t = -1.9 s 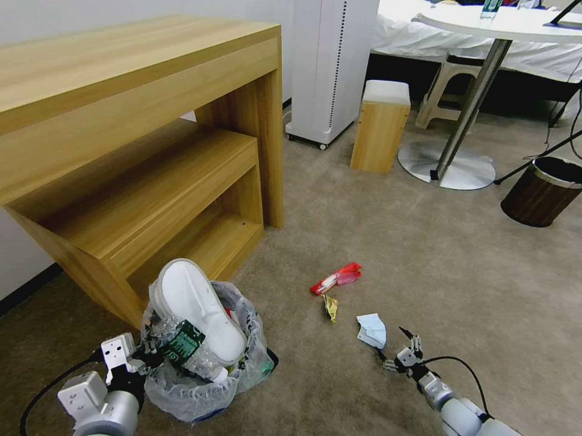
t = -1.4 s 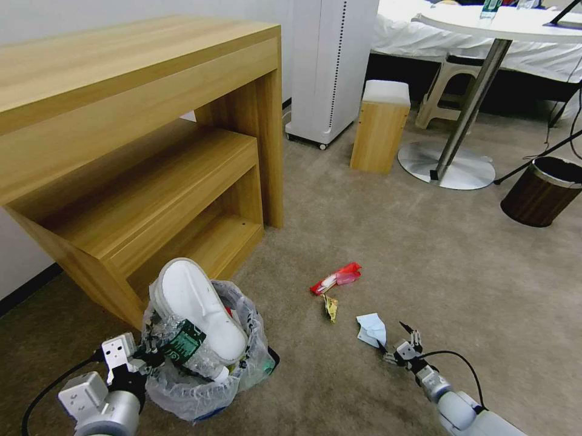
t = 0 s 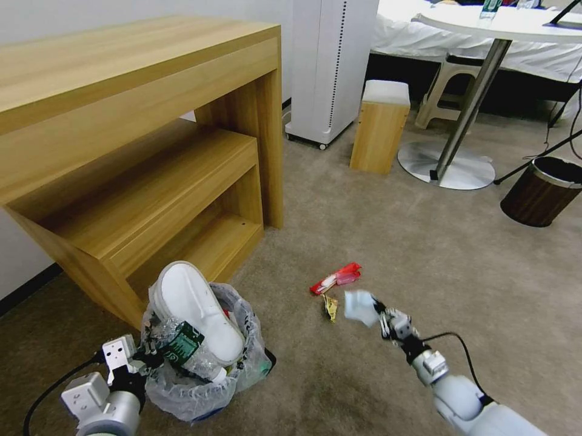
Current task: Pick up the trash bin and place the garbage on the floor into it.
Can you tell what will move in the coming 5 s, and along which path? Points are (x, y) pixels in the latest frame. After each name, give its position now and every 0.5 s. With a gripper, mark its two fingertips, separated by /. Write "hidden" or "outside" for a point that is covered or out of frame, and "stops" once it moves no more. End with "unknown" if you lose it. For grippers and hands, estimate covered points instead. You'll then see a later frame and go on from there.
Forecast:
light blue face mask: (361, 307) (308, 269) (260, 266) (238, 282) (231, 292) (226, 299) (220, 306) (216, 314) (215, 321) (216, 324) (212, 325)
white slipper: (197, 312) (199, 313) (201, 310) (203, 306) (204, 305) (205, 305) (206, 305) (206, 311) (203, 320) (197, 326) (194, 325)
plastic bottle with green label: (185, 348) (187, 349) (188, 347) (190, 346) (192, 346) (193, 346) (194, 346) (196, 348) (198, 352) (203, 359) (199, 361)
robot's left gripper: (155, 332)/(156, 332) (157, 334)/(157, 334) (157, 331)/(158, 331) (158, 327)/(158, 327) (159, 326)/(159, 325) (162, 325)/(162, 325) (161, 324)/(162, 324) (162, 327)/(163, 326) stops
robot's right gripper: (371, 296)/(370, 296) (324, 241)/(324, 241) (273, 240)/(273, 240) (252, 265)/(252, 265) (233, 268)/(233, 268) (213, 273)/(213, 273) (215, 292)/(215, 292) (211, 300)/(211, 300) (213, 315)/(213, 316) (221, 312)/(217, 316) (217, 304)/(197, 327)

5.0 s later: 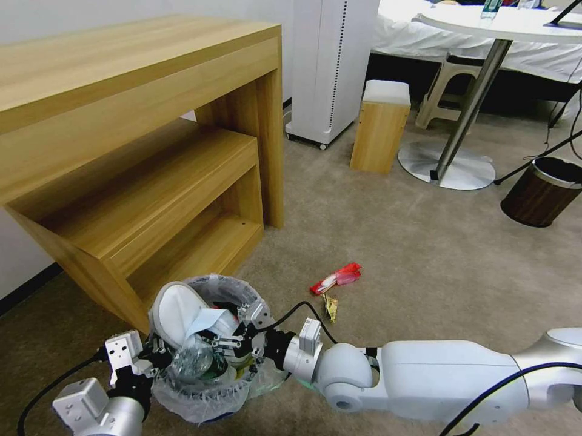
trash bin with plastic liner: (216, 349) (215, 357) (214, 366) (214, 373) (214, 371) (213, 367) (211, 368) (212, 370) (215, 372) stops
light blue face mask: (212, 325) (211, 328) (209, 332) (208, 334) (206, 343) (211, 351) (221, 356) (229, 362) (235, 368) stops
white slipper: (194, 325) (195, 334) (196, 343) (198, 351) (196, 347) (194, 343) (193, 343) (194, 346) (198, 349) stops
plastic bottle with green label: (199, 361) (194, 375) (189, 389) (185, 401) (185, 396) (185, 391) (184, 391) (184, 394) (187, 398) stops
robot's left gripper: (166, 325)/(166, 325) (166, 327)/(167, 327) (162, 334)/(162, 334) (163, 350)/(163, 350) (162, 348)/(163, 348) (163, 345)/(164, 345) (161, 344)/(161, 344) (163, 348)/(163, 348) stops
robot's right gripper: (217, 304)/(197, 327) (227, 300)/(197, 335) (221, 297)/(190, 333) (218, 297)/(187, 334) (218, 296)/(187, 335) (231, 311)/(202, 348) (243, 319)/(213, 354) (259, 325)/(228, 357) (272, 331)/(242, 361) (269, 329)/(238, 359) (267, 334)/(237, 366)

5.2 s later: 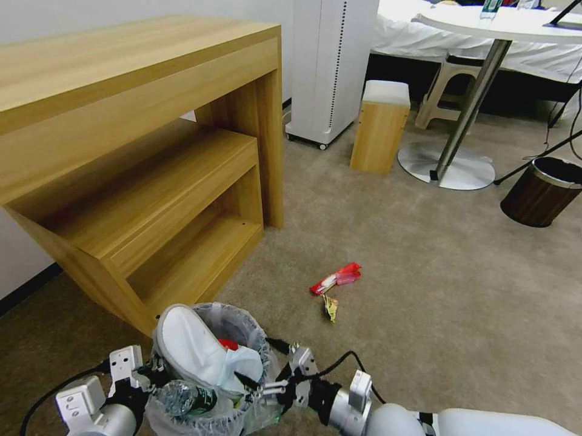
yellow wrapper: (330, 307) (330, 307) (330, 307) (330, 307) (330, 307) (330, 307) (330, 307) (330, 307) (322, 299) (305, 278) (287, 257)
robot's right gripper: (268, 341)/(237, 375) (260, 348)/(232, 387) (282, 290)/(251, 318) (359, 276)/(326, 283) (362, 300)/(332, 303) (369, 308)/(339, 311) (357, 305)/(329, 310) (346, 300)/(320, 306) (335, 303)/(317, 308) (339, 309)/(336, 310) (304, 272)/(304, 272)

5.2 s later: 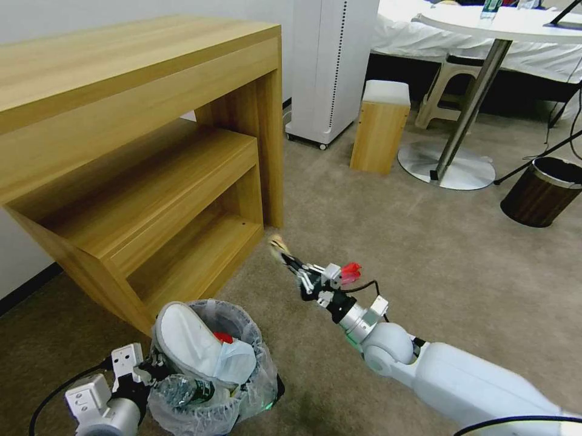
yellow wrapper: (280, 249) (261, 278) (242, 306) (223, 335) (223, 336) (221, 334) (218, 334) stops
red wrapper: (336, 278) (336, 278) (336, 278) (336, 278) (336, 278) (336, 278) (336, 278) (336, 278) (334, 278) (319, 277) (307, 277)
robot's left gripper: (165, 346)/(166, 346) (167, 344)/(168, 344) (168, 343)/(168, 343) (168, 343)/(168, 343) (167, 344)/(167, 343) (163, 343)/(164, 343) (160, 342)/(160, 342) (157, 339)/(158, 339) stops
robot's right gripper: (278, 254)/(278, 254) (225, 298)/(225, 298) (226, 326)/(226, 326) (231, 328)/(225, 337) (238, 306)/(217, 336) (294, 247)/(262, 262) (373, 234)/(337, 238) (401, 235)/(363, 240) (409, 237)/(370, 243) (404, 235)/(366, 242) (403, 236)/(365, 244)

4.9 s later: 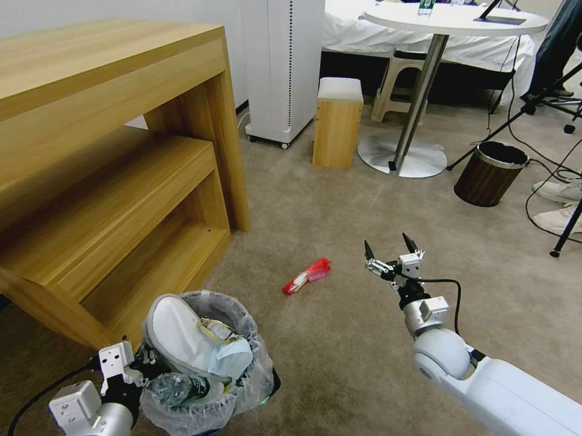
trash bin with plastic liner: (209, 363) (211, 365) (214, 366) (215, 367) (217, 368) (217, 369) (217, 372) (218, 376) stops
light blue face mask: (230, 360) (233, 362) (236, 365) (238, 367) (239, 368) (238, 367) (238, 369) (238, 372) stops
yellow wrapper: (216, 332) (219, 334) (222, 336) (223, 337) (225, 338) (225, 338) (224, 340) (225, 345) stops
red wrapper: (307, 276) (307, 283) (307, 290) (307, 293) (308, 299) (309, 310) stops
white slipper: (190, 339) (193, 341) (195, 343) (197, 344) (198, 345) (199, 346) (200, 348) (201, 353) stops
plastic bottle with green label: (184, 389) (186, 391) (189, 394) (191, 395) (192, 396) (193, 396) (193, 397) (194, 400) stops
robot's left gripper: (155, 339)/(156, 339) (156, 340)/(156, 340) (162, 345)/(163, 345) (163, 344)/(163, 344) (165, 345)/(166, 345) (166, 346)/(167, 346) (166, 349)/(167, 349) (168, 354)/(168, 354) (169, 357)/(169, 357) stops
robot's right gripper: (404, 235)/(366, 243) (404, 238)/(366, 245) (399, 239)/(362, 248) (394, 238)/(357, 248) (394, 239)/(357, 249) (377, 243)/(344, 253) (380, 267)/(347, 267) (368, 285)/(339, 277) (342, 289)/(316, 278) (324, 305)/(299, 292) (327, 318)/(302, 304)

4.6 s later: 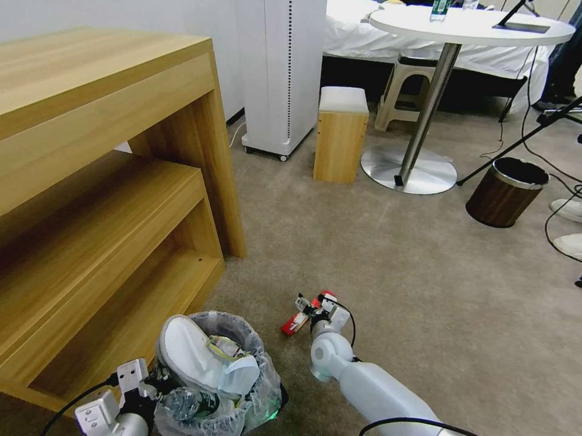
red wrapper: (309, 312) (309, 312) (309, 312) (309, 312) (306, 312) (308, 314) (309, 306) (303, 279) (297, 252) (272, 263) (241, 287)
robot's right gripper: (325, 306)/(300, 293) (327, 319)/(303, 305) (328, 318)/(304, 304) (326, 312)/(302, 299) (321, 309)/(299, 299) (315, 310)/(306, 307) (315, 309)/(315, 309) (314, 293)/(313, 293) (308, 248)/(307, 247) (261, 233)/(261, 233) (228, 276)/(228, 277)

